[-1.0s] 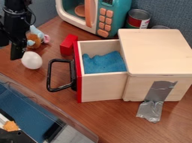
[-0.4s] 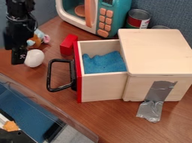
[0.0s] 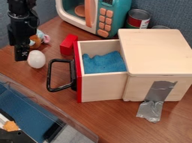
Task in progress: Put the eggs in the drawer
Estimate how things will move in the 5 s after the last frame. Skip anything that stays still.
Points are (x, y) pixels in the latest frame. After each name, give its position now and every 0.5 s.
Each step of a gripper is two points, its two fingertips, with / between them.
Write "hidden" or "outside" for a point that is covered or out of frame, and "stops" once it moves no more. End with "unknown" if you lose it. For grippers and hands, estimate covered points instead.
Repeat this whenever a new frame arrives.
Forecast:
white egg: (36, 59) (33, 59) (34, 57) (37, 54) (43, 49) (46, 49) (49, 49) (51, 49) (60, 41) (77, 26) (84, 32)
black robot gripper: (21, 60)/(14, 45) (27, 58)/(13, 48) (31, 60)/(16, 51) (34, 67)/(22, 60) (38, 62)/(29, 59) (46, 57)/(33, 53) (54, 56)/(37, 50) (61, 55)/(43, 51) (70, 49)/(52, 43) (89, 35)/(69, 25) (91, 36)/(72, 24)

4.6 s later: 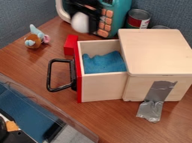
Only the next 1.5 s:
white egg: (81, 22) (85, 34) (89, 46) (93, 57)
black robot gripper: (93, 32)/(73, 21) (91, 37)/(72, 25) (89, 42)/(70, 28) (86, 47)/(69, 32)

